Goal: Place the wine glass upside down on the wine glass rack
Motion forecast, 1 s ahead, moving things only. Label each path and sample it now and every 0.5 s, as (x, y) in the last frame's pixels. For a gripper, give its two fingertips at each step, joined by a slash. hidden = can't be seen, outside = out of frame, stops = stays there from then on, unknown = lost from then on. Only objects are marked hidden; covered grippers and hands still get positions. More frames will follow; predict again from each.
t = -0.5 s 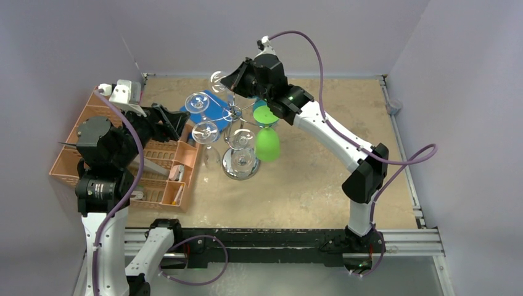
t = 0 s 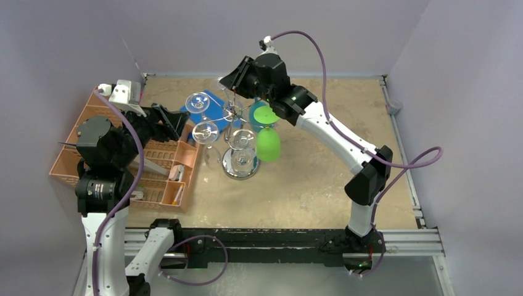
robot's left gripper: (169, 108)/(188, 112) (168, 109)/(187, 110) (161, 116)/(183, 114)
robot's right gripper: (223, 80)/(228, 82) (228, 78)/(234, 81) (258, 96)/(270, 96)

